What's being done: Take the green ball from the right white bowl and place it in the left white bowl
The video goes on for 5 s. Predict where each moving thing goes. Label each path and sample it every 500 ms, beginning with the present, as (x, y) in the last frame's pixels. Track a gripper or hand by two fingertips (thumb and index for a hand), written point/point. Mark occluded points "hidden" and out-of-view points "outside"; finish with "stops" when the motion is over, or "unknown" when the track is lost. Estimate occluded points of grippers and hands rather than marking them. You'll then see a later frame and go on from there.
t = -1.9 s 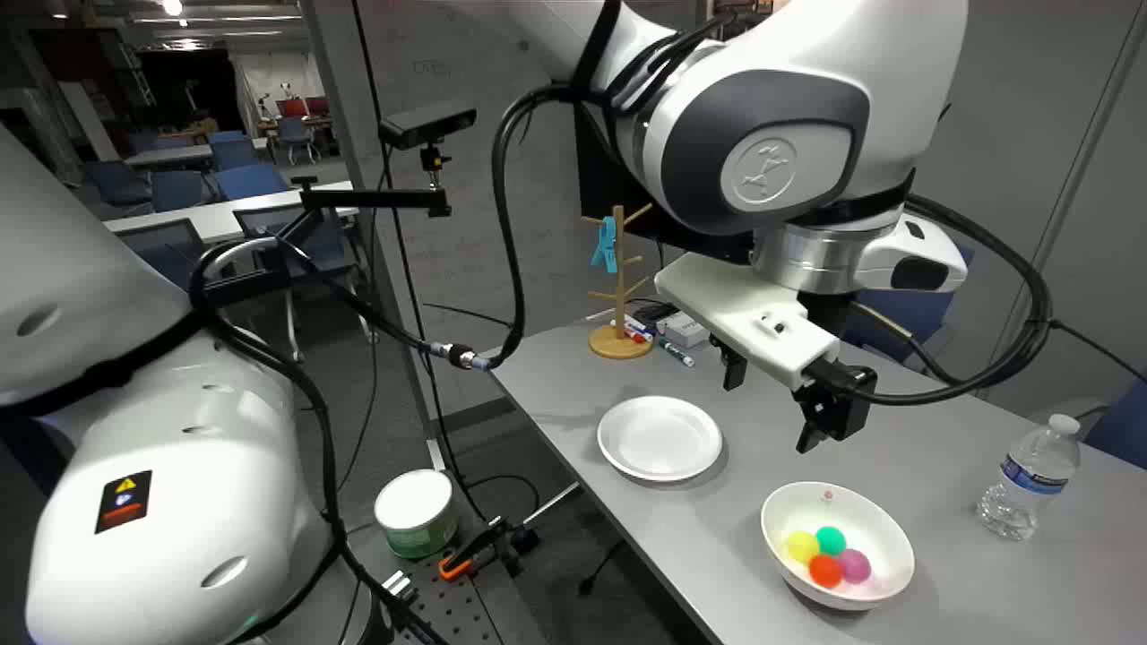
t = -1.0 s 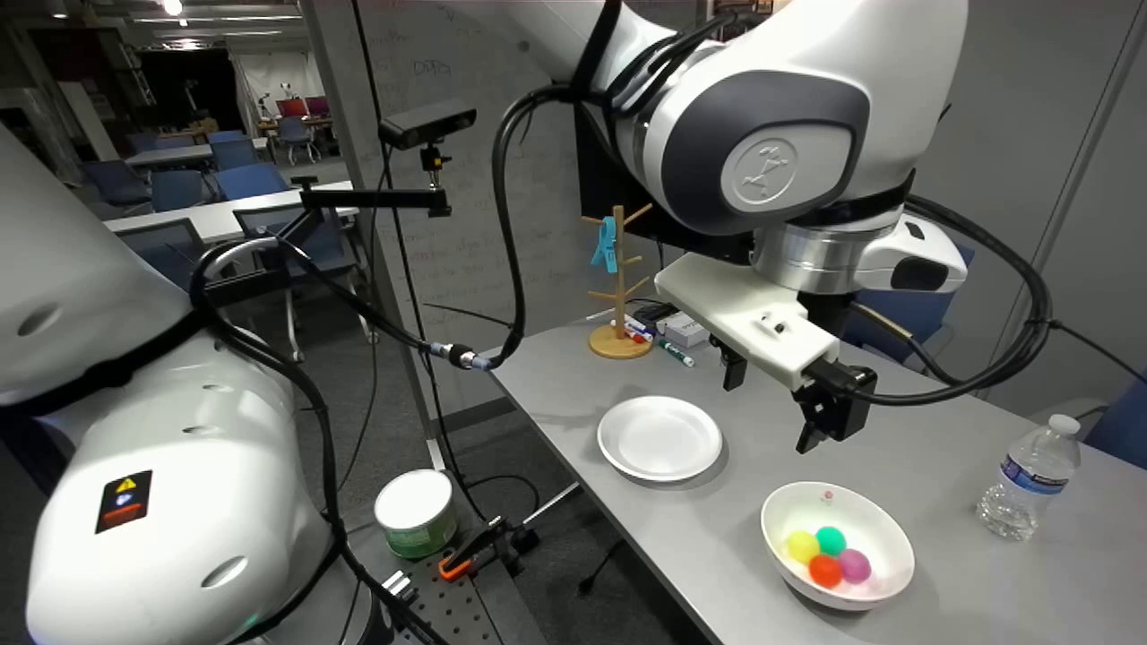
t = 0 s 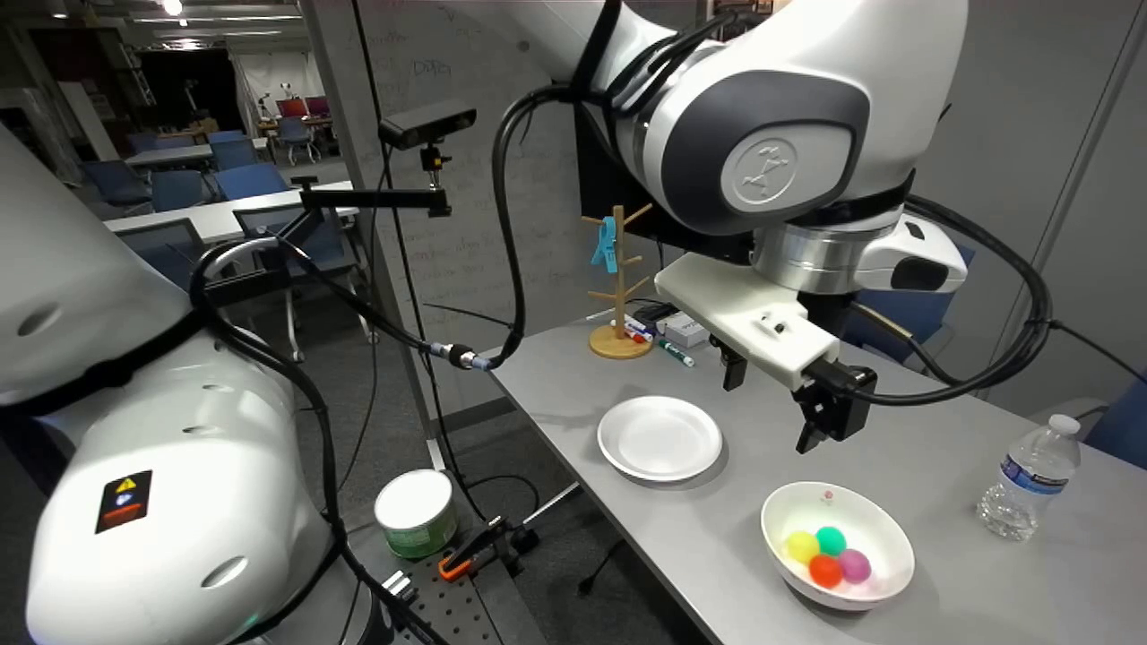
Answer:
gripper: (806, 447)/(737, 391) (806, 447)/(737, 391) (806, 447)/(737, 391) (806, 447)/(737, 391) (806, 447)/(737, 391) (806, 447)/(737, 391) (806, 447)/(737, 391) (804, 447)/(735, 391) (812, 451)/(743, 400) (853, 473)/(780, 425) (863, 481)/(789, 433)

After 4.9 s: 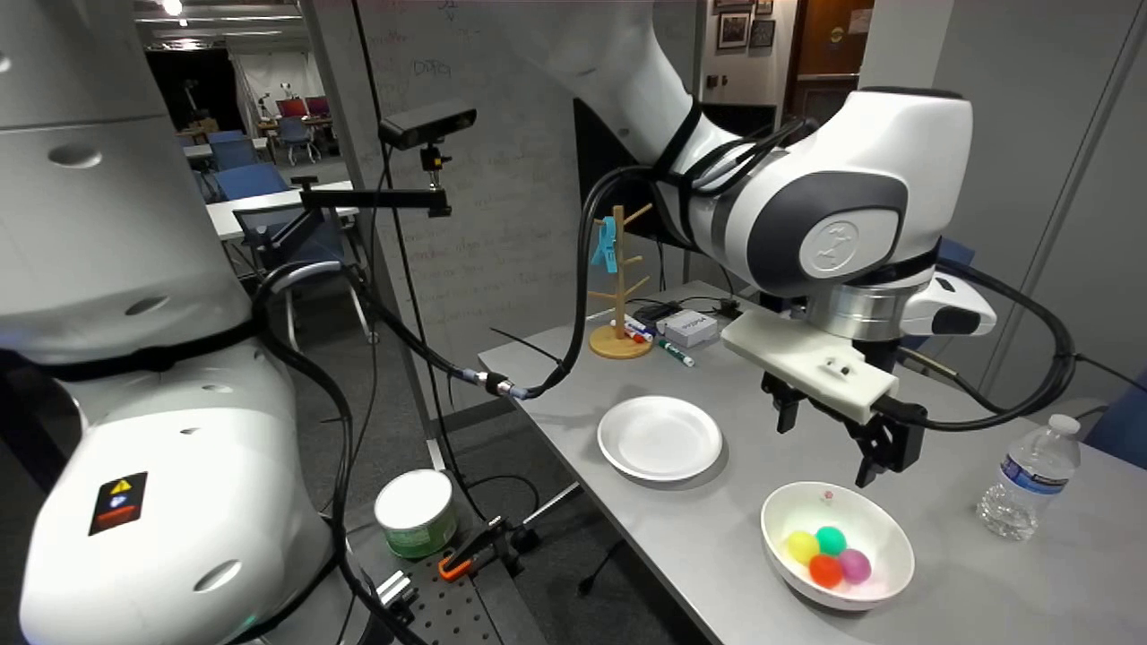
human hand: outside outside outside outside (63, 416)/(79, 448) (75, 414)/(85, 447) (82, 419)/(89, 452) (77, 432)/(87, 462) stops
gripper: (863, 482)/(789, 434) (857, 485)/(785, 437) (844, 511)/(785, 462) (852, 528)/(797, 478) (862, 550)/(808, 498) (848, 555)/(794, 506) (854, 551)/(800, 505) (872, 565)/(812, 519) (876, 579)/(816, 531) stops

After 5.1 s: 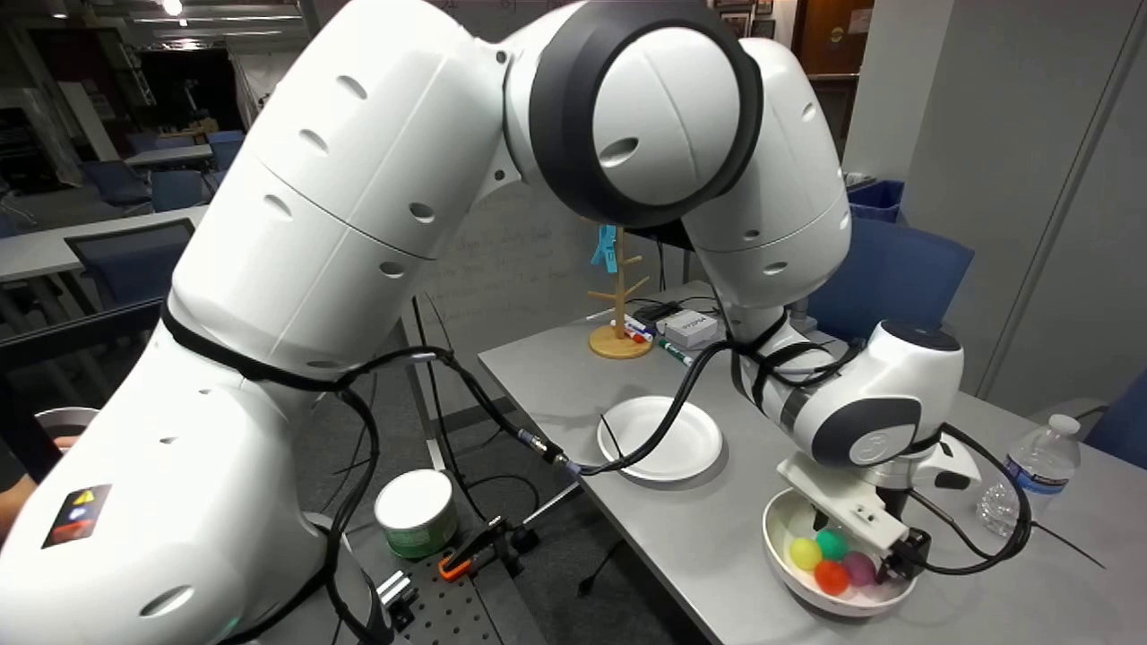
gripper: (879, 578)/(821, 531) (867, 577)/(831, 546) (869, 582)/(828, 545) (869, 591)/(813, 540) (857, 585)/(815, 546) (865, 590)/(810, 540) (862, 588)/(811, 542) (857, 585)/(814, 546) (853, 583)/(816, 548) (847, 579)/(823, 556) (845, 577)/(821, 554)

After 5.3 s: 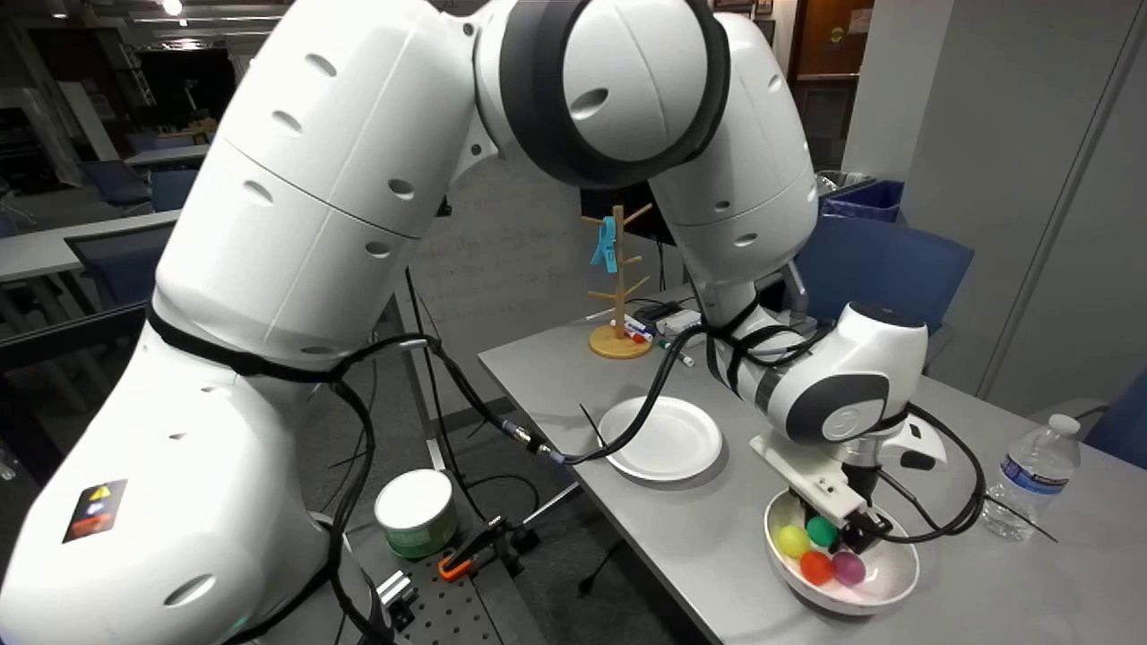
green ball: (821, 530) (801, 482) (747, 451) (700, 441) (668, 448) (667, 445) (664, 448) stops
yellow ball: (792, 541) (819, 548) (805, 557) stops
red ball: (815, 568) (831, 575) (835, 575) (854, 570) (846, 572) stops
purple ball: (846, 568) (853, 563) (842, 546) (819, 539) stops
human hand: outside outside (4, 281)/(34, 285) (7, 267)/(55, 276) (36, 267)/(81, 271) (33, 263)/(88, 260) outside outside outside outside outside
gripper: (834, 553)/(812, 531) (817, 503)/(793, 485) (762, 468)/(740, 454) (712, 455)/(692, 442) (679, 461)/(660, 449) (675, 455)/(656, 444) (688, 455)/(650, 434) (701, 440)/(656, 418) (717, 424)/(668, 401) (730, 416)/(678, 390) (735, 407)/(681, 376)

